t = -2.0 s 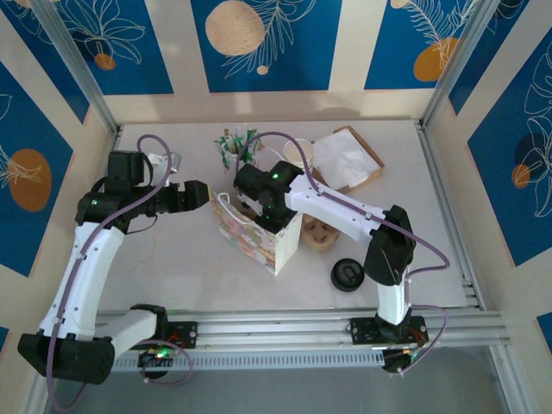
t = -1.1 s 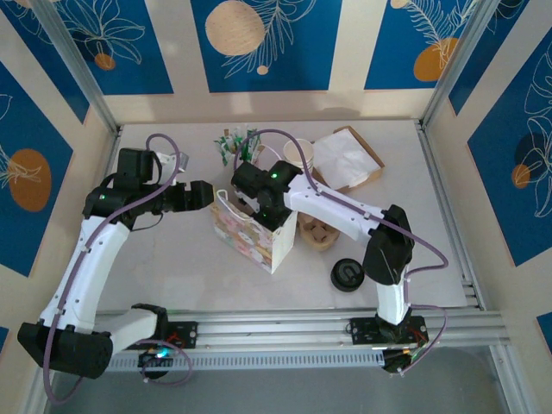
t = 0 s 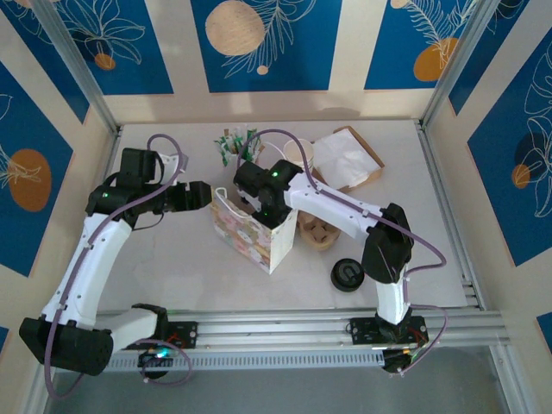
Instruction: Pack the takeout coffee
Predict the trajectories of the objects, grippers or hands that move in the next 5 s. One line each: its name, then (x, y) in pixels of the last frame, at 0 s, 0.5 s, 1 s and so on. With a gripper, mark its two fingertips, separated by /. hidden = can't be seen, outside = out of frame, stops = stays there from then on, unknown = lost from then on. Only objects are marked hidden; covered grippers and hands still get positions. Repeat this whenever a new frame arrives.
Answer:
brown pulp cup carrier: (251, 219) (248, 221) (248, 223) (247, 224) (247, 224) (247, 224) (247, 225) (247, 228) stops
robot's left gripper: (192, 197)/(211, 195) (192, 203)/(212, 200) (192, 207)/(212, 204) (186, 206)/(207, 204) (182, 214)/(203, 209) (182, 216)/(203, 211) (185, 226)/(205, 220) (190, 246)/(206, 239) (204, 264)/(220, 258) stops
robot's right gripper: (264, 235)/(278, 222) (260, 238)/(275, 226) (259, 242)/(273, 229) (258, 241)/(273, 229) (256, 241)/(272, 229) (256, 241)/(272, 229) (256, 241)/(272, 229) (255, 241)/(271, 230) stops

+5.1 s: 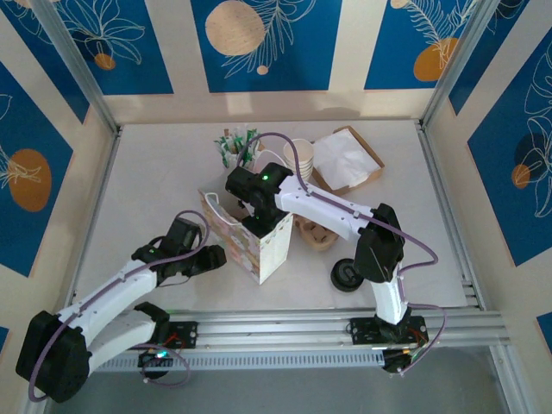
robot's left gripper: (207, 264)/(223, 259) (207, 263)/(223, 258) (207, 264)/(223, 259) (207, 264)/(223, 259) (207, 265)/(223, 259) (206, 265)/(223, 259) (204, 265)/(221, 259) (200, 258)/(218, 253) (185, 241)/(205, 237) (165, 228)/(187, 224) (144, 216)/(169, 212)
robot's right gripper: (257, 243)/(274, 233) (252, 244)/(273, 230) (251, 239)/(274, 224) (252, 235)/(276, 219) (254, 229)/(276, 216) (257, 229)/(275, 217) (255, 227)/(274, 215) (253, 222)/(271, 209) (263, 200)/(283, 180) (325, 140)/(349, 136) (319, 127)/(336, 130)

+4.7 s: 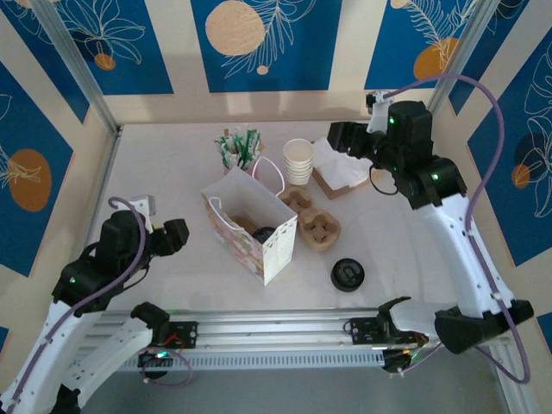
brown wrapped straw: (232, 150) (232, 150) (232, 150) (232, 150) (232, 150) (232, 150) (232, 150) (232, 150) (232, 150) (229, 145) (223, 135)
robot's left gripper: (160, 228)/(183, 223) (150, 186)/(168, 185) (187, 137)/(198, 137) (212, 125)/(221, 126) (215, 126)/(225, 128) (216, 128)/(227, 131) (218, 131)/(226, 133) (223, 130)/(230, 131) (226, 129)/(226, 129) (220, 122)/(220, 122) (209, 104)/(209, 104)
robot's right gripper: (332, 128)/(353, 129) (315, 133)/(330, 136) (320, 150)/(335, 152) (322, 159)/(336, 161) (322, 164)/(337, 166) (322, 165)/(336, 167) stops

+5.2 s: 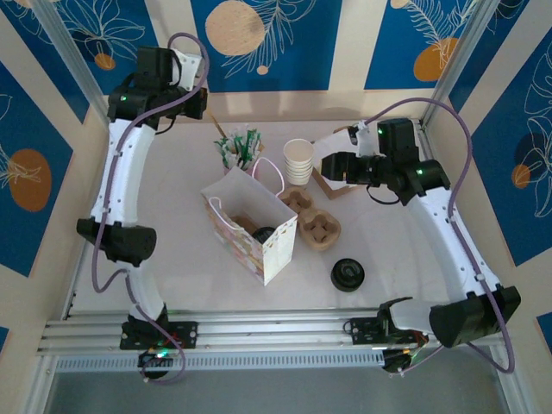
brown wrapped straw: (220, 129) (199, 120) (210, 152) (223, 173) (236, 193) (241, 202) stops
robot's left gripper: (203, 99)/(203, 99) (177, 88)/(177, 88) (180, 132)/(180, 132) (207, 161)/(207, 161) (229, 169)/(237, 170) (212, 159)/(228, 163) (177, 173)/(200, 177) (169, 198)/(192, 198) (170, 206)/(193, 204) (166, 212)/(189, 209) (160, 217)/(184, 213)
robot's right gripper: (321, 167)/(335, 168) (325, 176)/(341, 173) (339, 182)/(355, 181) (348, 196)/(365, 197) (355, 203)/(374, 205) (358, 203)/(379, 205) (360, 186)/(384, 187) (350, 152)/(370, 157) (339, 148)/(356, 156) (329, 158)/(346, 164) (332, 162)/(344, 167)

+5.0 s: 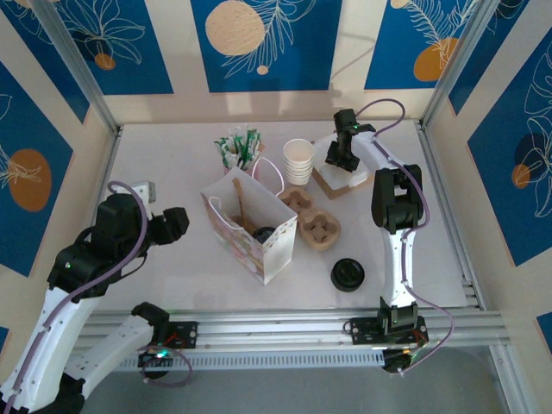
white napkin: (344, 160) (345, 156) (364, 123) (340, 156) (311, 169) (283, 180) (273, 179) (275, 178) (277, 179) (262, 171) (243, 176)
robot's left gripper: (160, 217)/(184, 213) (154, 206)/(179, 204) (162, 158)/(198, 172) (229, 141)/(254, 167) (266, 151)/(286, 177) (269, 153)/(291, 173) (283, 156)/(296, 170) (290, 164)/(298, 174) (294, 171)/(296, 173) (272, 158)/(273, 158) (258, 167)/(259, 168)
robot's right gripper: (332, 162)/(344, 167) (342, 156)/(343, 157) (368, 131)/(369, 132) (349, 168)/(349, 168) (320, 183)/(320, 183) (295, 202)/(296, 201) (279, 203)/(280, 202) (280, 200)/(280, 199) (280, 199)/(281, 198) (293, 215)/(304, 190) (316, 224)/(329, 202)

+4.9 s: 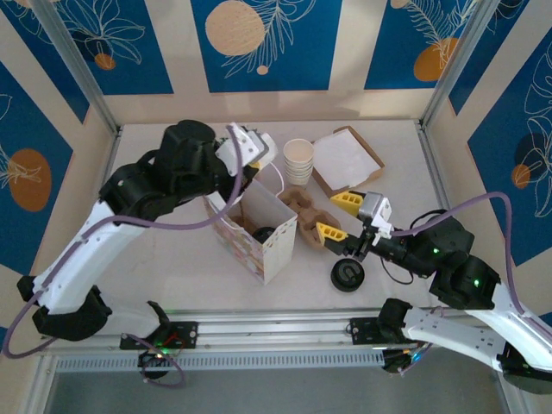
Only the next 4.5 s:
white napkin: (242, 173) (244, 188) (244, 191) (261, 190) (258, 193) (253, 195) (246, 196) (245, 201) (247, 207) (248, 216)
robot's left gripper: (256, 164)/(257, 164) (266, 180)/(266, 181) (262, 188)/(263, 199) (258, 173)/(263, 201) (255, 182)/(257, 189) (254, 183)/(256, 189) (245, 157)/(261, 191) (233, 144)/(259, 175) (211, 147)/(243, 166) (192, 157)/(227, 173)
robot's right gripper: (316, 223)/(329, 200) (317, 227)/(329, 205) (316, 227)/(330, 203) (301, 226)/(318, 200) (287, 206)/(309, 187) (274, 192)/(286, 183) (267, 199)/(268, 198) (262, 203)/(263, 202) (268, 204)/(269, 203) (257, 204)/(271, 195)

